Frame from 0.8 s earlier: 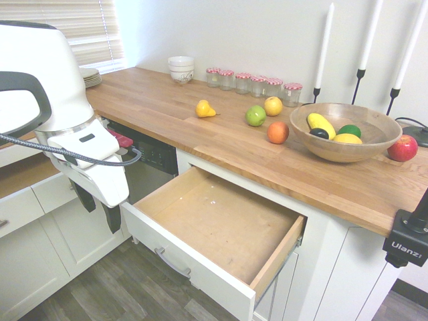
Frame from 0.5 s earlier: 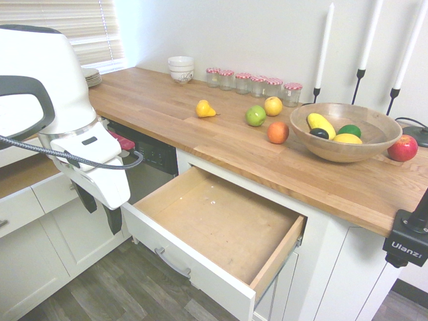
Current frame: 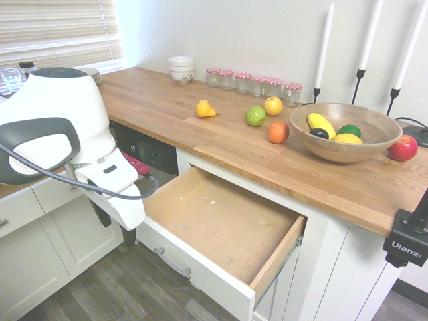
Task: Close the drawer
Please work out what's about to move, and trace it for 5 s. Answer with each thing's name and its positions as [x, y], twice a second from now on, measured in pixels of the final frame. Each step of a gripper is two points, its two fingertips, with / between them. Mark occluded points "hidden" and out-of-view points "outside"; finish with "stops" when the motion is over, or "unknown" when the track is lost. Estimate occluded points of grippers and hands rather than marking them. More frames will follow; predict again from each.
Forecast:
white-fronted wooden drawer: [213, 234] [213, 234] [213, 234] [213, 234] [213, 234] [213, 234] [213, 234] [215, 233] [223, 226] [232, 217] [242, 209]
gripper: [132, 245]/[111, 227] [154, 270]/[132, 253] [163, 283]/[141, 266] [169, 290]/[147, 275] [171, 290]/[151, 275] [169, 285]/[156, 276] [164, 280]/[163, 279] [169, 273]/[169, 273] [183, 262]/[183, 262] [199, 248]/[199, 248] [208, 232]/[208, 232]

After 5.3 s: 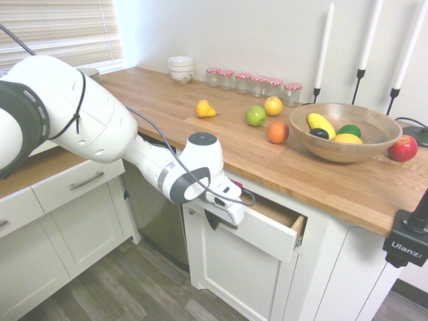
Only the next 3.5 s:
white-fronted wooden drawer: [246, 205] [250, 200] stops
gripper: [215, 227]/[215, 227] [224, 224]/[224, 224] [226, 222]/[226, 222] [226, 221]/[226, 221] [223, 222]/[223, 222] [200, 226]/[200, 226] [171, 242]/[171, 242] [172, 245]/[168, 242]

